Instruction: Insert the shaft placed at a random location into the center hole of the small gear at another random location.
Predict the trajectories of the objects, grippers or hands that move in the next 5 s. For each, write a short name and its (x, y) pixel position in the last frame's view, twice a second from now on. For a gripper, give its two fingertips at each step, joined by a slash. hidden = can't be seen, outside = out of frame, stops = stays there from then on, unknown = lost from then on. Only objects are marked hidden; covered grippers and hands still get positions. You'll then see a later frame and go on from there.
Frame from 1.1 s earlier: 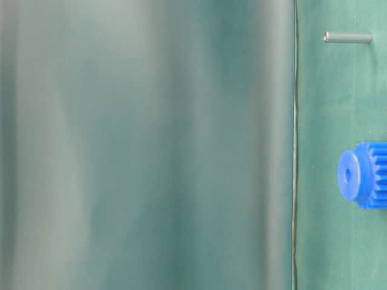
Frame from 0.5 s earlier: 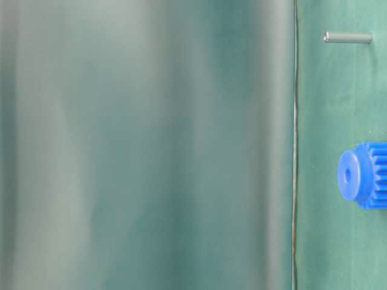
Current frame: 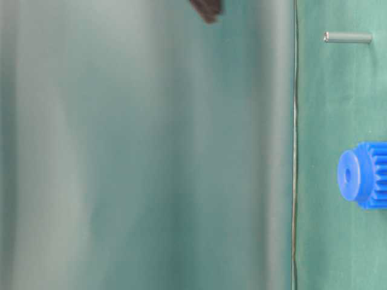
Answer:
silver metal shaft: (348, 37) (348, 37) (347, 37) (343, 38) (322, 43) (301, 47) (290, 69) (298, 123) (307, 166) (314, 176) (324, 176)
black robot gripper: (218, 13)/(210, 21) (309, 40)/(294, 38) (321, 42)/(311, 41) (326, 45)/(321, 44) (304, 49)/(301, 47) (283, 53)/(280, 51) (272, 75)/(270, 72) (277, 129)/(275, 126) (284, 173)/(282, 170) (292, 183)/(290, 180) (302, 185)/(300, 182)

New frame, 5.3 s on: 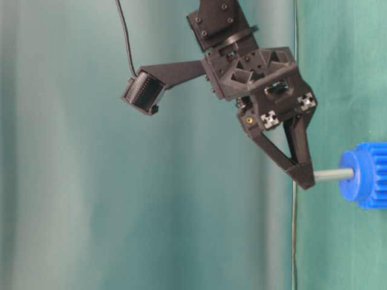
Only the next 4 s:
silver metal shaft: (330, 176) (334, 176) (338, 176) (342, 176) (361, 176) (364, 176) stops
black robot gripper: (308, 187)/(305, 184) (312, 187)/(310, 184) (317, 187)/(314, 184) (321, 187)/(319, 184) (338, 185)/(336, 182) (342, 184)/(339, 181) (335, 188)/(327, 180) (318, 178)/(306, 168) (299, 158)/(288, 150)

